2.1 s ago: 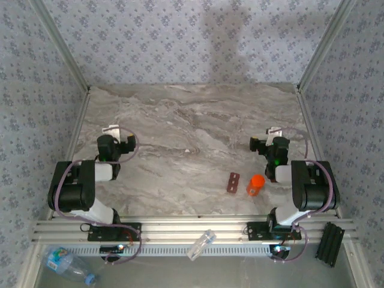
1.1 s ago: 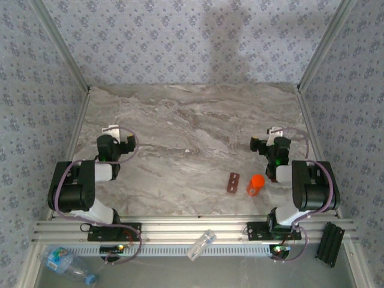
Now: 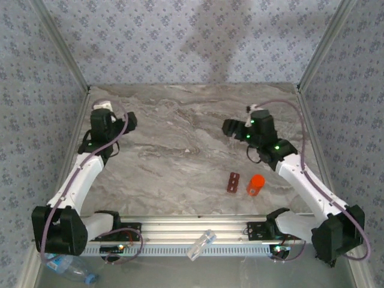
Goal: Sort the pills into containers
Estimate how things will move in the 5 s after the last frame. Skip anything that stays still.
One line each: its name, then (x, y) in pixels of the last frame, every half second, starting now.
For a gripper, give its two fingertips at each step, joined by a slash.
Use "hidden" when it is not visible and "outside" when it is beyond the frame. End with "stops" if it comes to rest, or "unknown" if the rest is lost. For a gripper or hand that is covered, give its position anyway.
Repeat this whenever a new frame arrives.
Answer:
brown pill organizer: (233, 182) (233, 182) hidden hidden hidden (211, 181) (210, 180) (209, 180) (209, 180) (205, 176) (194, 149)
robot's left gripper: (109, 122)/(130, 115) (133, 131)/(154, 128) (136, 135)/(156, 131) (137, 135)/(158, 132) (137, 135)/(158, 132) (137, 135)/(158, 132) (137, 135)/(157, 132) (137, 136)/(157, 132) (137, 136)/(158, 132) (140, 137)/(160, 133) (159, 132)/(171, 123)
robot's right gripper: (227, 123)/(245, 127) (209, 159)/(229, 160) (216, 172)/(238, 177) (215, 177)/(236, 184) (212, 177)/(232, 184) (200, 173)/(220, 180) (194, 164)/(213, 169) (201, 178)/(218, 174) (204, 183)/(216, 178) (205, 180)/(211, 178) (193, 153)/(198, 152)

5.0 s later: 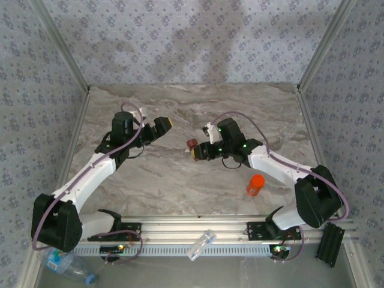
brown pill organizer: (194, 149) (188, 146) (188, 147) (186, 146) (183, 142) (180, 141) (178, 143) (183, 142) (191, 135) (195, 126) (187, 127)
robot's left gripper: (160, 132)/(171, 123) (178, 136)/(184, 129) (186, 141)/(190, 136) (187, 140)/(189, 138) (181, 136)/(183, 134) (176, 138)/(177, 135) (175, 139)/(177, 136) (174, 141)/(177, 135) (156, 124)/(167, 110) (162, 130)/(172, 120) (171, 126)/(176, 117)
robot's right gripper: (193, 153)/(198, 152) (187, 149)/(191, 148) (187, 149)/(191, 148) (186, 150)/(196, 147) (195, 148)/(209, 143) (188, 157)/(201, 145) (181, 150)/(190, 140) (181, 148)/(185, 144) (199, 137)/(203, 135) (194, 130)/(196, 131) (188, 131)/(189, 133)

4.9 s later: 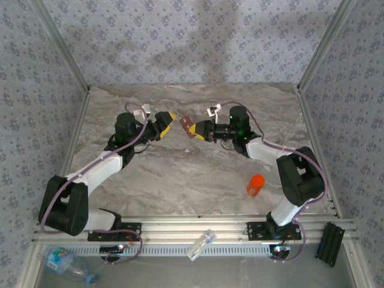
brown pill organizer: (188, 127) (185, 130) (184, 130) (184, 131) (182, 132) (183, 133) (185, 132) (187, 132) (189, 136) (193, 135) (188, 134)
robot's left gripper: (170, 126)/(175, 117) (176, 128)/(181, 119) (177, 128)/(182, 119) (175, 130)/(181, 121) (176, 128)/(181, 119) (175, 129)/(181, 119) (175, 127)/(179, 116) (177, 129)/(182, 119) (171, 130)/(178, 121) (174, 132)/(181, 122) (179, 128)/(183, 119)
robot's right gripper: (190, 130)/(191, 132) (186, 133)/(187, 135) (185, 134)/(186, 136) (184, 134)/(186, 136) (184, 135)/(185, 137) (184, 136)/(186, 138) (184, 135)/(186, 136) (187, 135)/(189, 136) (189, 142)/(192, 142) (195, 139)/(198, 139) (190, 133)/(192, 135)

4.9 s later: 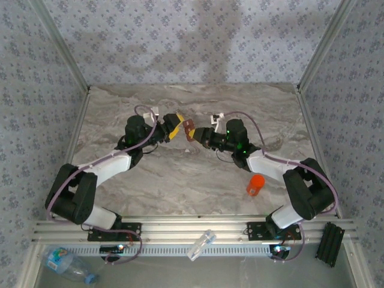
brown pill organizer: (190, 130) (183, 148) (182, 156) (183, 158) (184, 158) hidden hidden hidden (174, 156) (173, 157) (173, 160)
robot's left gripper: (179, 128)/(183, 119) (166, 128)/(173, 119) (165, 130)/(172, 121) (165, 131)/(172, 122) (163, 133)/(171, 124) (154, 131)/(163, 121) (142, 126)/(151, 115) stops
robot's right gripper: (190, 134)/(192, 135) (184, 149)/(186, 151) (182, 158)/(185, 160) (181, 156)/(189, 162) (185, 160)/(196, 164) (160, 163)/(172, 165) (161, 151)/(172, 151) (164, 141)/(175, 140) (168, 150)/(178, 150) (167, 160)/(177, 158) (169, 158)/(180, 155)

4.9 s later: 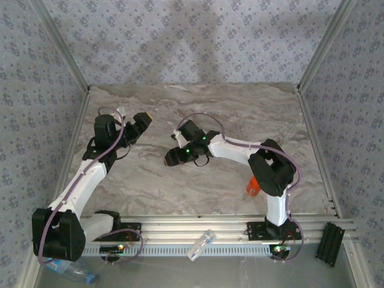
brown pill organizer: (173, 159) (172, 162) (172, 164) (171, 167) (168, 168) (168, 169) (172, 168) (183, 151) (187, 144) stops
robot's left gripper: (143, 129)/(151, 117) (143, 128)/(151, 117) (143, 129)/(151, 117) (143, 129)/(151, 118) (140, 131)/(149, 119) (139, 131)/(147, 119) (140, 131)/(148, 119) (161, 137)/(168, 126) (174, 141)/(181, 130) (178, 138)/(184, 127) (179, 138)/(185, 127)
robot's right gripper: (168, 162)/(180, 159) (168, 152)/(179, 149) (170, 161)/(181, 159) (170, 175)/(183, 169) (166, 173)/(179, 166) (170, 175)/(179, 169) (175, 174)/(181, 170) (186, 154)/(193, 152) (185, 150)/(192, 149) stops

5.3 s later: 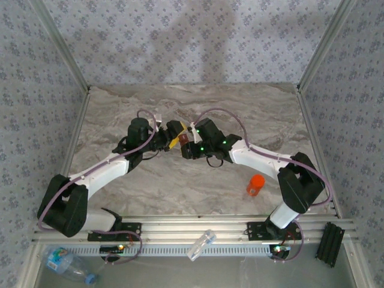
brown pill organizer: (185, 145) (184, 145) (185, 146) (185, 145) (185, 144) (185, 144) (184, 144) (185, 152) (188, 151) stops
robot's left gripper: (179, 138)/(186, 128) (183, 136)/(188, 124) (179, 136)/(186, 125) (179, 142)/(187, 131) (179, 141)/(187, 131) (179, 141)/(187, 130) (178, 141)/(186, 129) (182, 131)/(187, 120) (177, 142)/(182, 130) (177, 139)/(180, 127) (181, 142)/(184, 130)

